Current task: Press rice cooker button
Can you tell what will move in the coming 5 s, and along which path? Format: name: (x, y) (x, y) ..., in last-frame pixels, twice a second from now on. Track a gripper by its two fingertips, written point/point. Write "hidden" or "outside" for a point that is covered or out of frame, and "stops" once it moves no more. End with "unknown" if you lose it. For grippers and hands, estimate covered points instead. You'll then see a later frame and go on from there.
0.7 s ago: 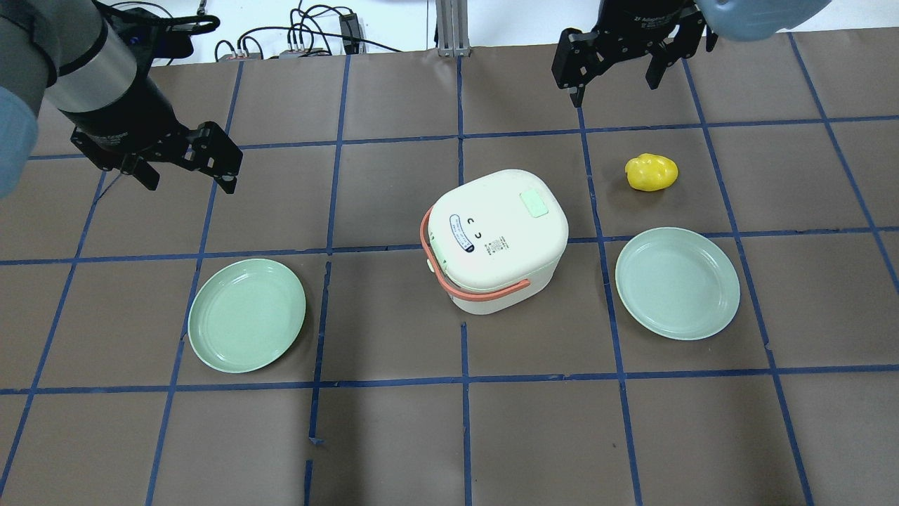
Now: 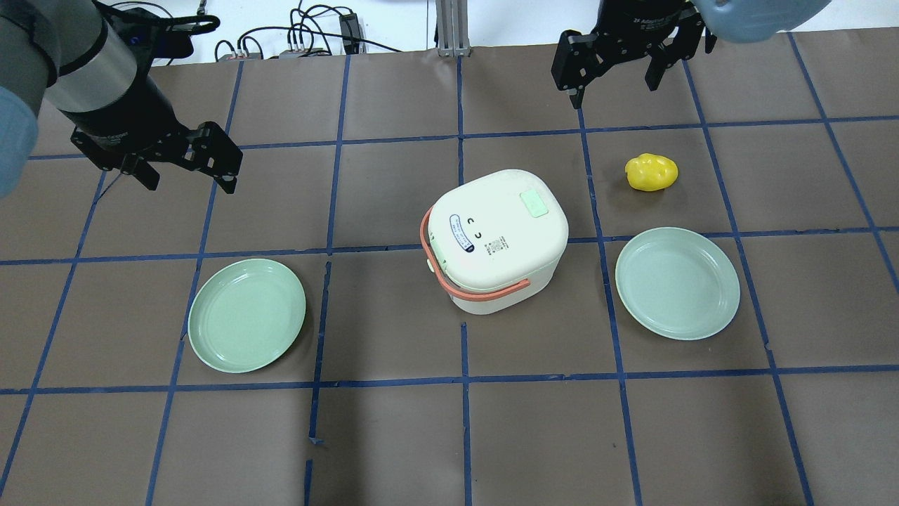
robot's right gripper: (578, 101)/(648, 86) (577, 103)/(648, 88) (575, 105)/(645, 89) (546, 115)/(615, 97) (547, 166)/(568, 161) (548, 192)/(548, 192) (535, 199)/(535, 199) (535, 199)/(535, 199) (535, 202)/(535, 202) (535, 204)/(535, 204) (535, 166)/(555, 162)

